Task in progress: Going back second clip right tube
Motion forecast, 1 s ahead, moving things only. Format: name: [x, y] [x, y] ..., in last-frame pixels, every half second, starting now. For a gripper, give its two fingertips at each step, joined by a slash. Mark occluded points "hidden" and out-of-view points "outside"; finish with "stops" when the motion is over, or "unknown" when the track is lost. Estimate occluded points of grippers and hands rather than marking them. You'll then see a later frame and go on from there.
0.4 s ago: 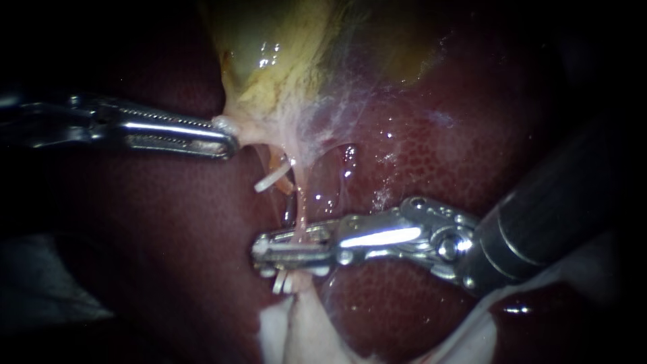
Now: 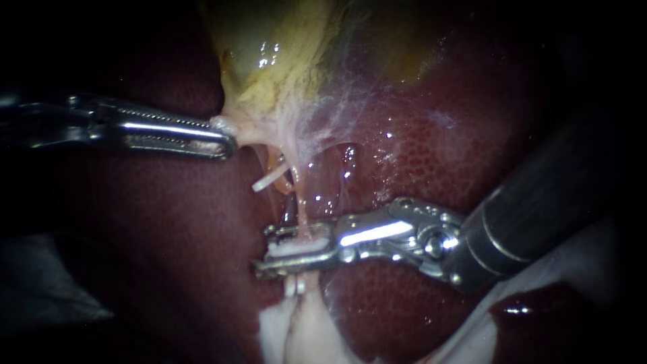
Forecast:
right gripper: [254, 269]/[267, 234] [288, 240]/[310, 196] [364, 249]/[371, 186]

